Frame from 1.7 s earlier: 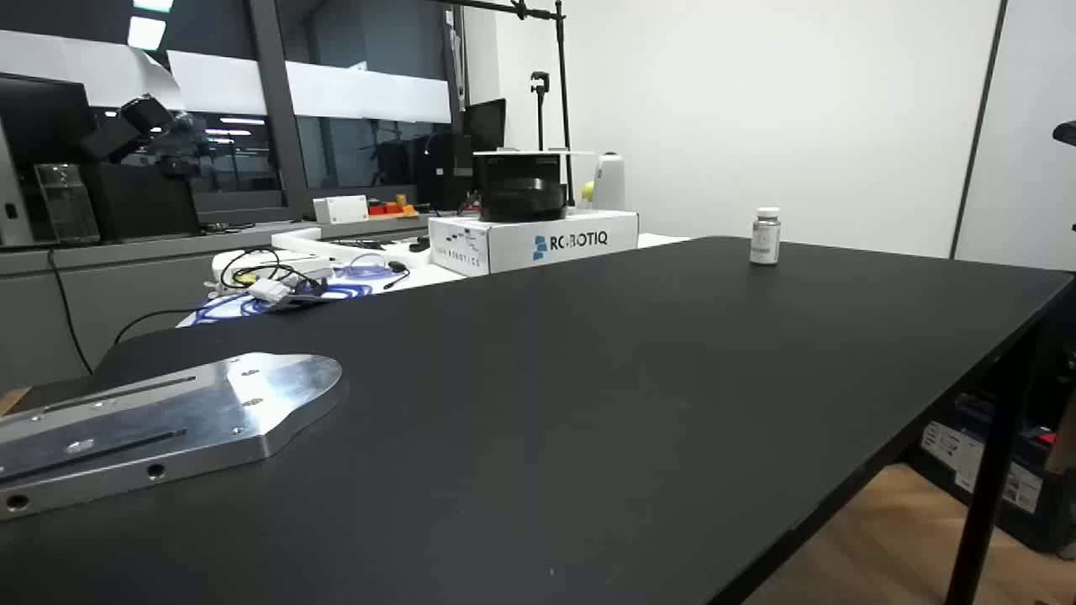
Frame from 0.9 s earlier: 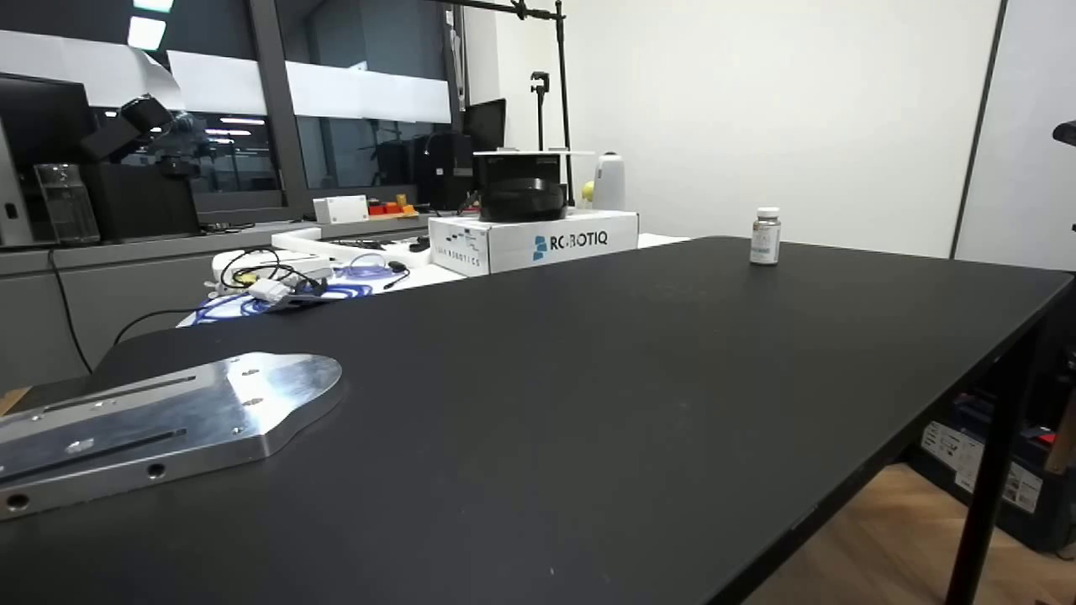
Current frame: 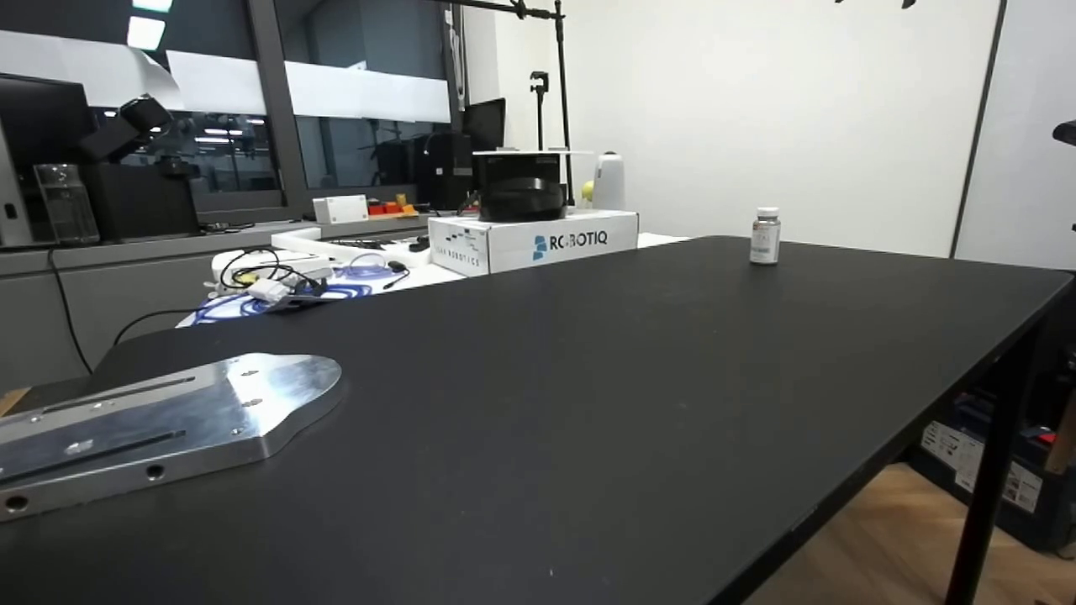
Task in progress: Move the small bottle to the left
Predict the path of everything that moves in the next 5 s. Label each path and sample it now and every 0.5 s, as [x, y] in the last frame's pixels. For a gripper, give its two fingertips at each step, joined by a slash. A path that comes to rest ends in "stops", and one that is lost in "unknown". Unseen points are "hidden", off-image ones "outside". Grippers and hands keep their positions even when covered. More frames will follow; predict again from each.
small white bottle: [765, 237] [765, 237] [765, 237] [765, 237] [765, 237] [765, 237] [765, 237] [765, 237] [766, 237] [768, 196] [775, 152]
gripper: [905, 7]/[843, 2] [852, 22]/[797, 16] [851, 23]/[796, 17] [803, 67]/[753, 61] [795, 137]/[746, 137] [791, 174]/[743, 175] [794, 195]/[746, 197] [799, 210]/[751, 211] [783, 219]/[757, 219] [778, 182]/[754, 183] [788, 131]/[762, 132]

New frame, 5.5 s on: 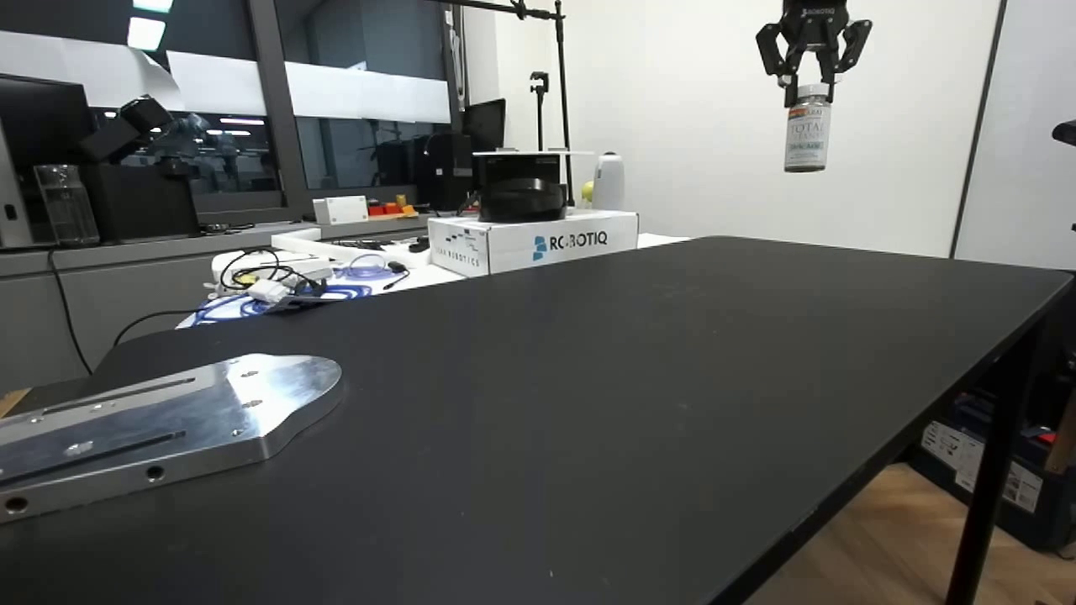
small white bottle: [809, 129] [831, 130] [848, 132] [862, 162] [874, 195] [887, 227] [895, 233] [887, 236] [881, 263] [876, 289] [871, 291]
gripper: [822, 106]/[792, 107] [872, 92]/[839, 92] [867, 101]/[835, 101] [869, 141]/[835, 139] [902, 179]/[869, 179] [902, 196]/[869, 197] [910, 201]/[877, 203] [903, 204]/[871, 206] [897, 233]/[865, 235] [888, 256]/[856, 258] [896, 248]/[840, 252]

